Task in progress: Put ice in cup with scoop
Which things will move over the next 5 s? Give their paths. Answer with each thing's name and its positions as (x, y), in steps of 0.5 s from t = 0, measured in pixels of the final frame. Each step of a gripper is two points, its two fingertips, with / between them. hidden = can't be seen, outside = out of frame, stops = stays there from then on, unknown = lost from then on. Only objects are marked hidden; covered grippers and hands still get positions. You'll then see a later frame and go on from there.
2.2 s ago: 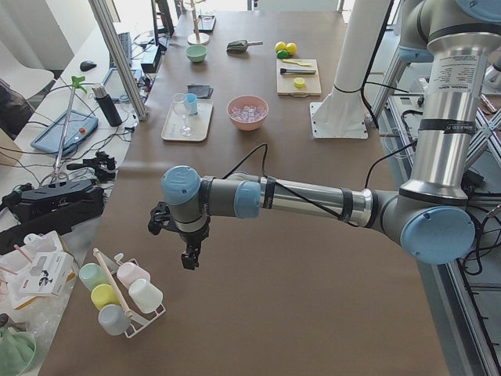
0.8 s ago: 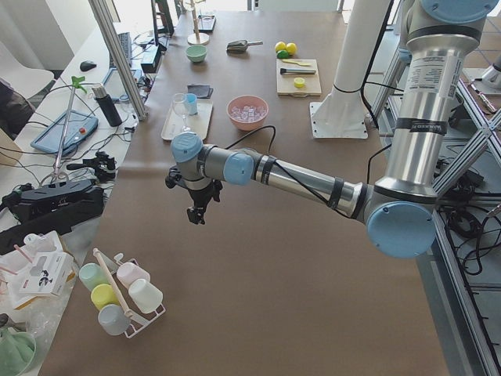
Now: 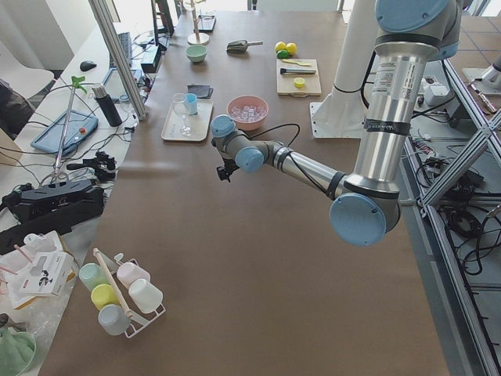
left gripper: (223, 180)/(229, 182) (226, 170)/(233, 170) (230, 160)/(236, 160) (234, 151)/(241, 151) (244, 141)/(250, 140) (252, 131)/(258, 130) (252, 130)/(257, 127) stops
right gripper: outside outside (256, 30)/(257, 28) (255, 35)/(256, 33) (255, 43)/(256, 39) (255, 49)/(256, 45) (256, 49)/(257, 45) (257, 48)/(258, 44) (259, 46)/(260, 42) (261, 43)/(261, 40) (259, 38)/(260, 35)

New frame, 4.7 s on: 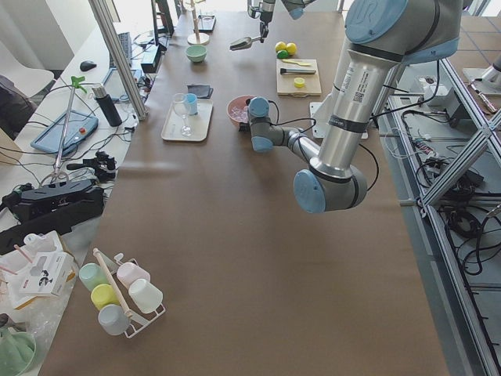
metal scoop: (244, 43) (240, 37) (237, 43) (235, 50) (236, 60) (241, 72) (246, 83) (247, 87) (249, 91) (250, 94) (248, 99)
right gripper: (261, 42)/(262, 39) (256, 34)/(258, 31) (251, 35)/(253, 34) (245, 37)/(248, 37) (242, 44)/(246, 44) (243, 56)/(247, 56) (244, 68)/(248, 68) (246, 73)/(249, 73) (247, 78)/(250, 78) (248, 83)/(251, 83) (248, 86)/(251, 86)

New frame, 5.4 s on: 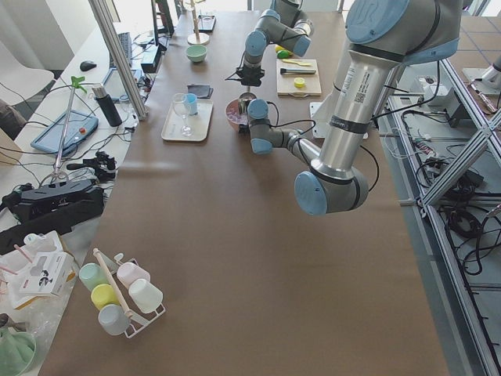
metal scoop: (247, 102) (247, 102) (247, 103) (247, 106) (249, 107) (249, 107) (249, 107) (248, 105) (245, 101) (238, 97) (227, 84)
right gripper: (247, 89)/(250, 89) (248, 89)/(251, 89) (248, 89)/(251, 89) (249, 92)/(252, 92) (251, 93)/(254, 93) (252, 93)/(255, 93) (252, 93)/(255, 93) (251, 91)/(254, 91) (248, 86)/(252, 87) (246, 82)/(250, 84) (237, 71)/(241, 73)

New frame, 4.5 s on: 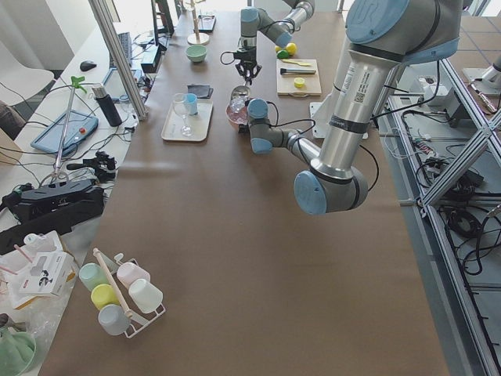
metal scoop: (240, 98) (228, 85) (217, 77) (205, 76) (202, 76) (201, 77) (201, 77) (201, 76) (201, 76) (202, 75) (208, 66)
left gripper: (251, 128)/(254, 125) (249, 132)/(254, 130) (246, 134)/(253, 133) (241, 135)/(248, 134) (233, 137)/(240, 138) (224, 139)/(231, 143) (222, 149)/(229, 152) (219, 176)/(225, 178) (214, 217)/(219, 219) (208, 258)/(213, 259) (207, 279)/(212, 279)
right gripper: (247, 83)/(250, 85) (238, 72)/(242, 74) (229, 64)/(233, 67) (221, 63)/(225, 65) (219, 63)/(222, 65) (218, 63)/(222, 65) (217, 62)/(220, 65) (216, 60)/(219, 63) (216, 58)/(220, 61) (217, 56)/(220, 59) (223, 50)/(226, 52)

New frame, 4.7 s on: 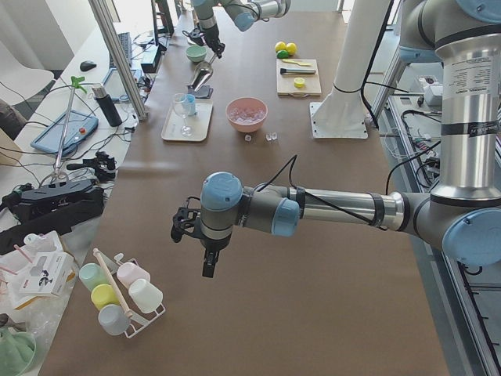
metal scoop: (202, 74) (212, 59) (223, 43) (233, 28) (238, 32) (241, 35) (242, 38) (244, 40) stops
left gripper: (206, 277)/(211, 277) (208, 280)/(213, 281) (210, 284)/(215, 285) (212, 287)/(218, 288) (211, 285)/(216, 286) (210, 283)/(215, 283) (209, 281)/(214, 282) (208, 279)/(214, 280) (208, 277)/(213, 277) (207, 275)/(212, 275) (206, 272)/(211, 273)
right gripper: (217, 56)/(220, 58) (228, 45)/(231, 48) (240, 35)/(242, 38) (251, 25)/(252, 28) (255, 29)/(255, 32) (258, 32)/(258, 36) (258, 35)/(258, 38) (258, 36)/(258, 39) (254, 33)/(254, 37) (249, 29)/(249, 33) outside

